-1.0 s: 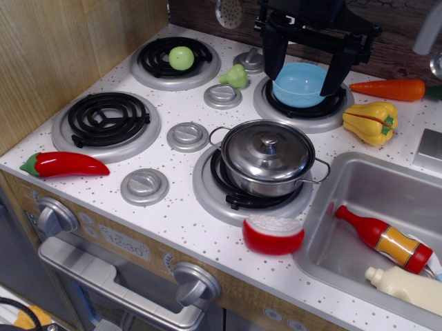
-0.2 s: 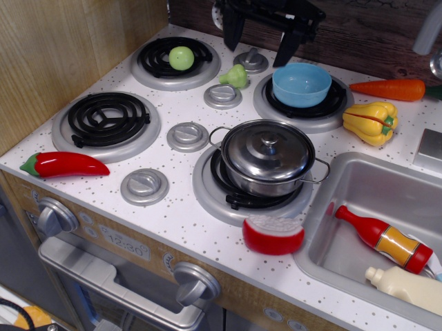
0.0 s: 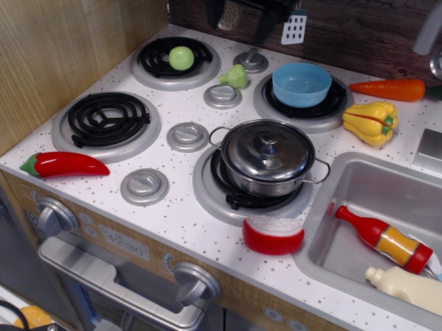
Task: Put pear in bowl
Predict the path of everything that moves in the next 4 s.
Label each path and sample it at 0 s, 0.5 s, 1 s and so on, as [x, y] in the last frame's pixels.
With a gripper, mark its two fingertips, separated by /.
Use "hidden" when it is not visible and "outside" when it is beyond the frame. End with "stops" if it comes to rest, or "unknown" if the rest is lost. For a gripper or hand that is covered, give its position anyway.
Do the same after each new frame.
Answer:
green toy pear: [181, 58] [181, 58] [181, 58] [181, 58] [175, 56] [202, 53] [229, 50] [277, 54] [311, 79]
black robot gripper: [213, 28]/[259, 43] [185, 35]/[223, 50] [169, 46]/[205, 60] [161, 59]/[195, 73] [158, 61]/[188, 72] [184, 59]/[217, 70] [211, 57]/[245, 68] [260, 61]/[293, 71] [274, 56]/[313, 68]

